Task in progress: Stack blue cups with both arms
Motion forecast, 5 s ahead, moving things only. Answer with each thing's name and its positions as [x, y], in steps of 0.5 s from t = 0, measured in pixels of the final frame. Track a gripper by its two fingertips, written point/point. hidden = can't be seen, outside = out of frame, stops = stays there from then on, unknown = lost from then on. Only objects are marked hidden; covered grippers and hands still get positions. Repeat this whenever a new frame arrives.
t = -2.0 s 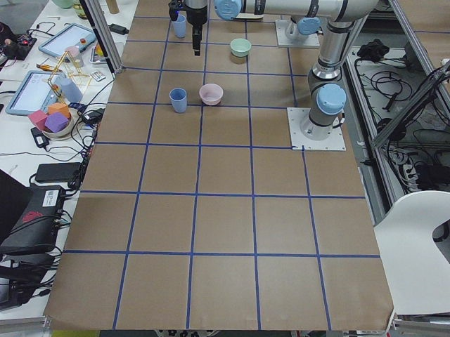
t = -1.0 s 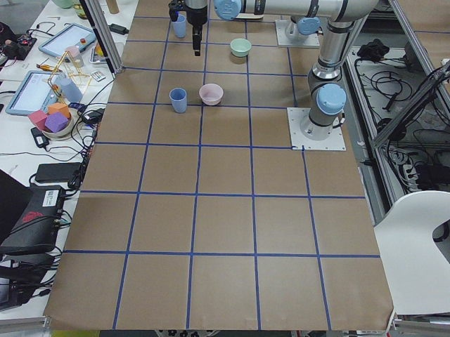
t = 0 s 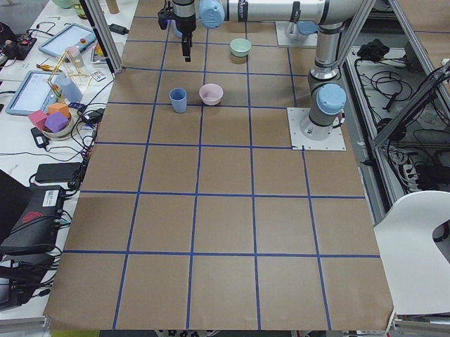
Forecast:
blue cup: [179, 100] [179, 100] [179, 100] [179, 100] [178, 97] [181, 84] [198, 65] [206, 59] [208, 61] stops
blue cup: [179, 26] hidden hidden [179, 26] [179, 26] hidden [181, 25] [181, 23] [182, 20] [182, 17] [187, 17]
robot's left gripper: [189, 62]/[190, 49] [174, 80]/[176, 67] [180, 90]/[182, 77] [181, 93]/[182, 87] [179, 91]/[179, 91] [180, 75]/[180, 74] [196, 52]/[196, 52] [210, 52]/[210, 51] [209, 54]/[209, 53] [208, 55]/[208, 49] [204, 45]/[202, 33]
robot's right gripper: outside outside outside [182, 5]/outside [179, 16]/[179, 9] [181, 22]/[181, 15] [184, 25]/[183, 20] [186, 23]/[186, 23] [184, 18]/[184, 17] [184, 15]/[184, 15] [186, 13]/[186, 12]

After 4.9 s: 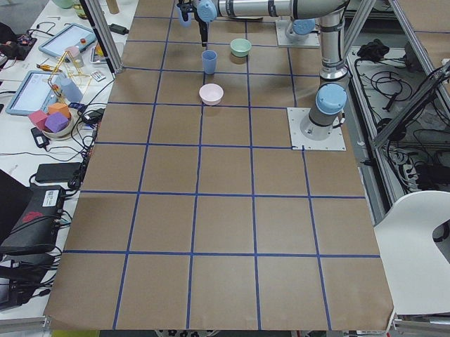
blue cup: [184, 15] [195, 23] [206, 31] [210, 37] [211, 42] [211, 46] [210, 50] [209, 54] stops
robot's left gripper: [204, 47]/[202, 36] [204, 44]/[204, 31] [202, 55]/[201, 40] [203, 58]/[202, 43] stops
robot's right gripper: [186, 13]/[186, 13] [192, 16]/[192, 15] [206, 28]/[206, 27] [212, 38]/[212, 37] [212, 42]/[212, 41] [212, 43]/[212, 42] [210, 44]/[210, 41] [201, 33]/[202, 24] [206, 5]/outside outside outside

